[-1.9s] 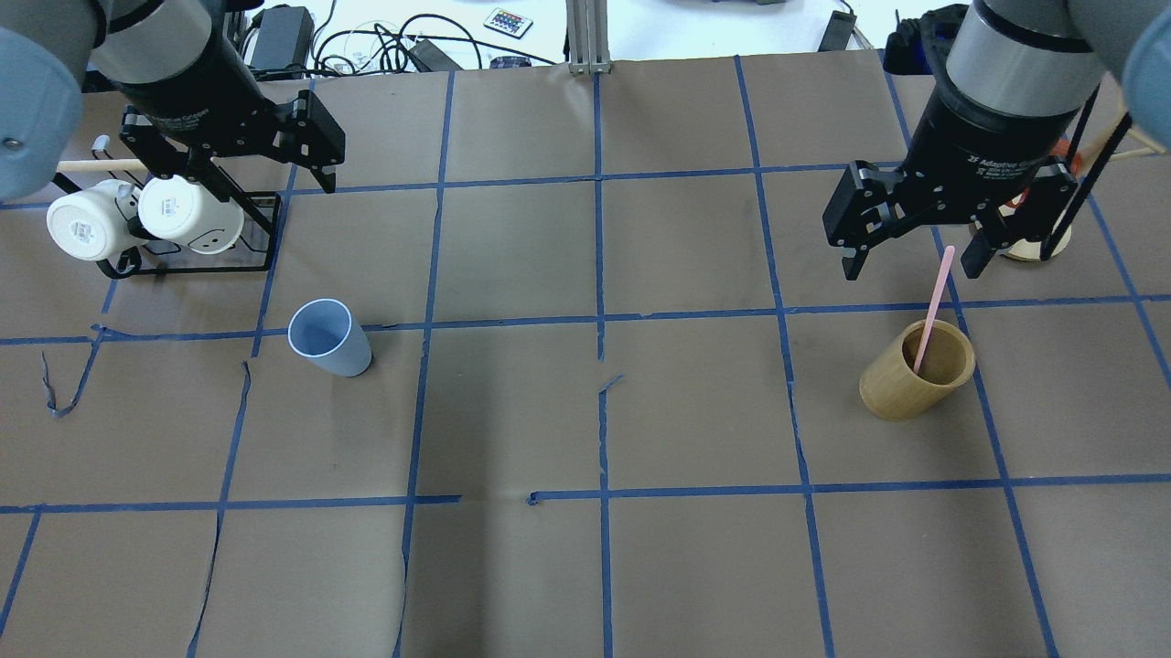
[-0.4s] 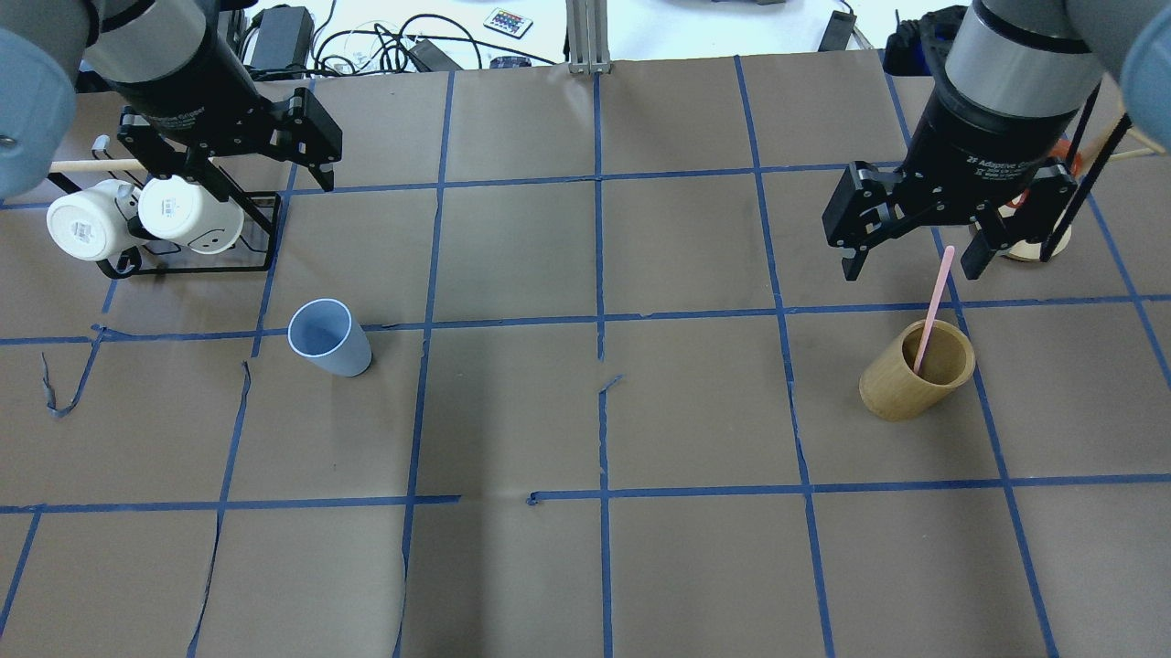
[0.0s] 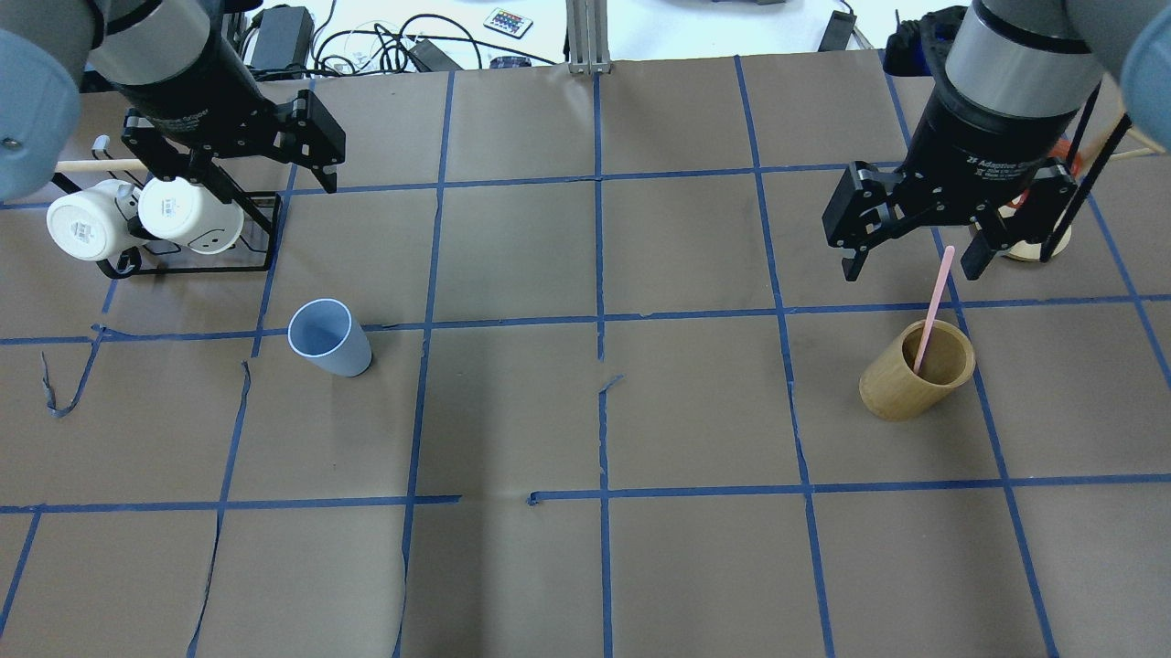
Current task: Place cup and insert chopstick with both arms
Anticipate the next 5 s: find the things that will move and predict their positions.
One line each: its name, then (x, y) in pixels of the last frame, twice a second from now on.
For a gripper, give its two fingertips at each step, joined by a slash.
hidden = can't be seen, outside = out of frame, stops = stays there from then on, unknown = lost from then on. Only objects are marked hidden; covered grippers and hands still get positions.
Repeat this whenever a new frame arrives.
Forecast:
light blue cup: (329, 338) (329, 338) (329, 338) (329, 338) (329, 338) (329, 338) (329, 338) (380, 311) (477, 275) (563, 251) (593, 253)
robot's left gripper: (234, 196)/(329, 185) (236, 197)/(331, 186) (239, 202)/(333, 192) (239, 210)/(332, 201) (216, 255)/(296, 249) (238, 320)/(309, 314) (274, 339)/(329, 333) (332, 325)/(337, 324) (451, 275)/(455, 274) (535, 260)/(538, 259) (567, 260)/(570, 260)
robot's right gripper: (851, 272)/(961, 272) (852, 272)/(961, 272) (851, 273)/(961, 272) (851, 273)/(961, 272) (852, 271)/(961, 271) (872, 255)/(981, 253) (889, 252)/(989, 244) (932, 255)/(1025, 261) (912, 264)/(990, 274) (930, 272)/(960, 276) (935, 271)/(949, 273)

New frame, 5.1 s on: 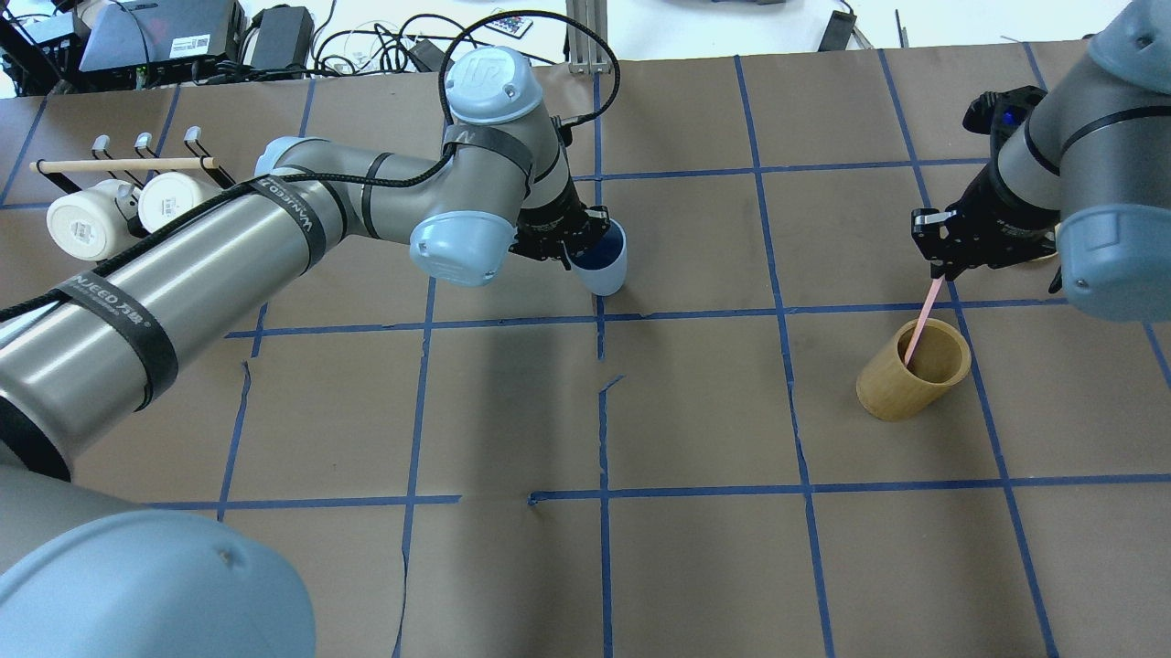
pink chopstick: (920, 324) (928, 320) (946, 305) (963, 258) (854, 183) (692, 165) (631, 160) (616, 173) (620, 216) stops
robot's left gripper: (569, 262)/(572, 261) (554, 215)/(585, 207) (470, 146)/(544, 128) (350, 104)/(435, 95) (321, 112)/(409, 105) (305, 114)/(396, 106) (274, 130)/(365, 121) (273, 145)/(365, 137) (273, 194)/(367, 186) stops
robot's right gripper: (936, 269)/(947, 270) (949, 253)/(958, 254) (973, 232)/(982, 233) (1013, 169)/(1024, 170) (888, 101)/(897, 103) (700, 111)/(707, 114) (637, 96)/(645, 99) (623, 106)/(631, 109) (611, 121)/(643, 134) (625, 107)/(704, 129) (756, 115)/(847, 124)

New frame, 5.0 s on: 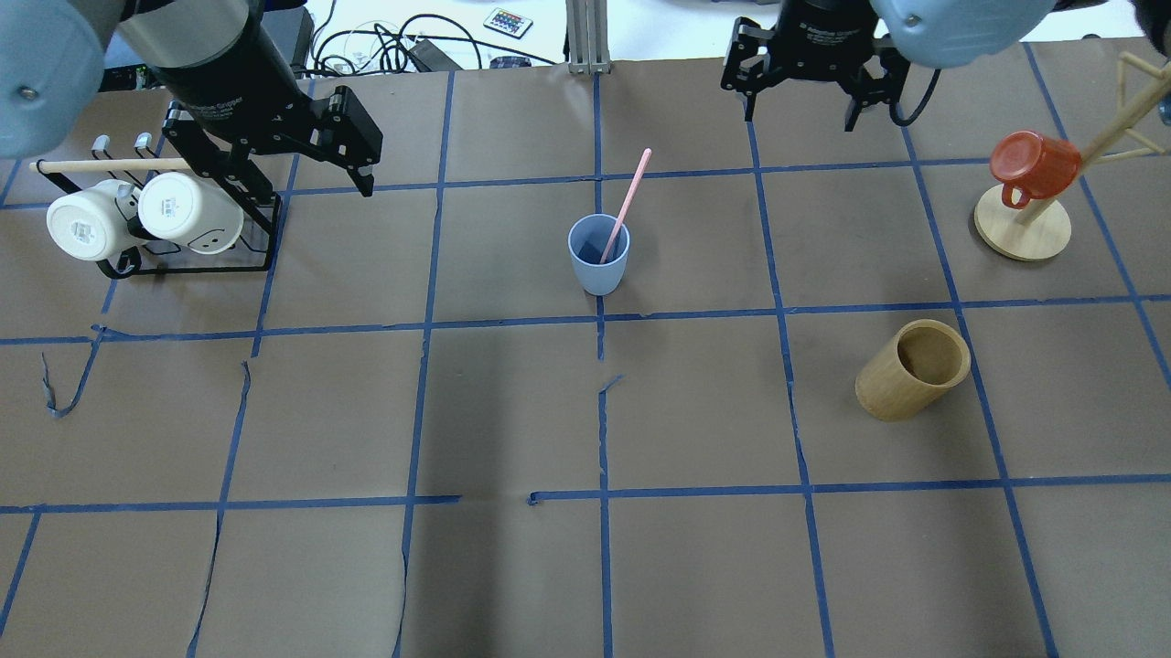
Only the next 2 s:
robot's right gripper: (756, 115)/(847, 124) (814, 170)/(904, 155) (841, 192)/(933, 176) (843, 222)/(938, 206) (837, 233)/(933, 223)

